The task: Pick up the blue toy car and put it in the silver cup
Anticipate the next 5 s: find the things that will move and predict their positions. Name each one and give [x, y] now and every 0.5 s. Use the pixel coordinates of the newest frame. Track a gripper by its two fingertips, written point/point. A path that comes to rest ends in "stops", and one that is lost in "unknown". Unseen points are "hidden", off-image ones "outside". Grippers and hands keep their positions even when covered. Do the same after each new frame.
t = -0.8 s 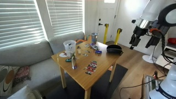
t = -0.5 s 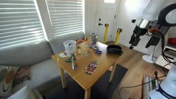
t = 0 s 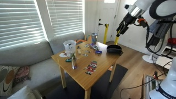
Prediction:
blue toy car: [98, 52] [98, 52] [98, 52] [98, 52] [98, 52] [98, 50] [100, 32] [107, 17] [103, 24] [103, 27] [104, 29]
gripper: [117, 31]/[117, 36] [106, 37]/[106, 41] [106, 44]/[106, 48] [102, 46]/[102, 50] [99, 49]/[98, 53] [97, 51]/[97, 52] [98, 31]/[98, 33] [106, 16]/[105, 18] [102, 23]/[101, 24] [102, 26]/[101, 27] [101, 29]/[100, 30]

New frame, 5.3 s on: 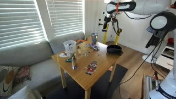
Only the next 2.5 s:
blue toy car: [104, 31] [105, 31] [105, 31] [101, 30] [97, 31] hidden
gripper: [103, 30]/[103, 31] [104, 31]/[104, 32] [104, 31]/[104, 32] [99, 30]/[99, 31] [96, 31]/[96, 33] [93, 26]/[94, 30]

